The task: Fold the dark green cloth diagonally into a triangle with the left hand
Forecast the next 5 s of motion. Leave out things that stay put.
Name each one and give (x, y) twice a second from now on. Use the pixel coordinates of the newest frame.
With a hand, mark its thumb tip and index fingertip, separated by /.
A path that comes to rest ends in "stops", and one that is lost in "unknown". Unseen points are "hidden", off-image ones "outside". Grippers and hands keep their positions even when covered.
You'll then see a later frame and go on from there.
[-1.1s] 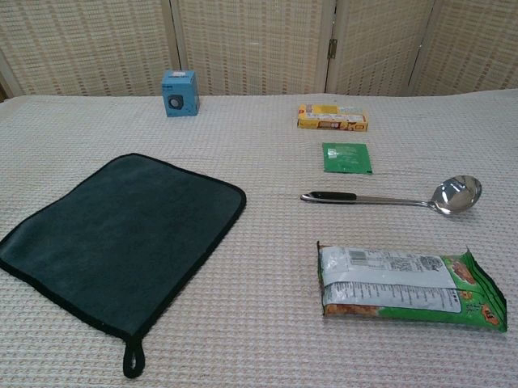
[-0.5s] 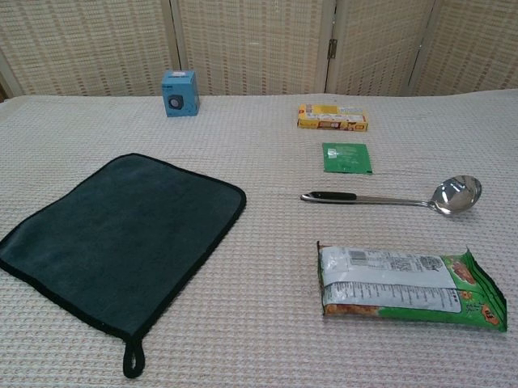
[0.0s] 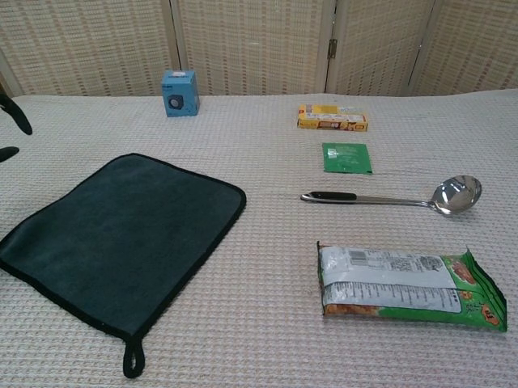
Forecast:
dark green and yellow cloth: (124, 237) (124, 237) (124, 237) (124, 237) (124, 237) (124, 237) (124, 236) (124, 237) (123, 244) (121, 251) (120, 257)
left robot hand: (18, 150)/(30, 133) (88, 146)/(96, 133) (111, 146)/(117, 134) (126, 156)/(132, 145) (131, 162)/(136, 151) (131, 163)/(134, 153) (131, 161)/(131, 153) (139, 166)/(139, 158) (118, 199)/(121, 187) (91, 249)/(96, 234) (102, 291)/(107, 275)

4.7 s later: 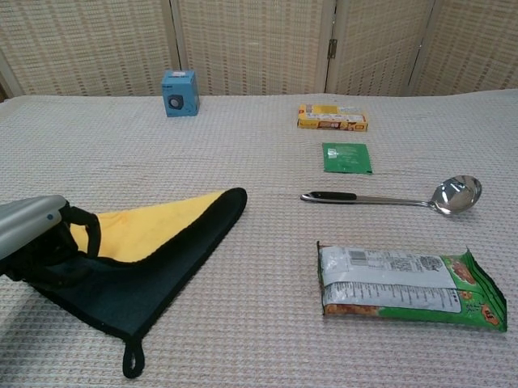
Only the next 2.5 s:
dark green and yellow cloth: (121, 254) (119, 259) (118, 265) stops
left robot hand: (87, 273)/(92, 257) (111, 303)/(117, 287) (105, 326)/(114, 306) (115, 340)/(149, 246) (74, 276)/(109, 170) outside

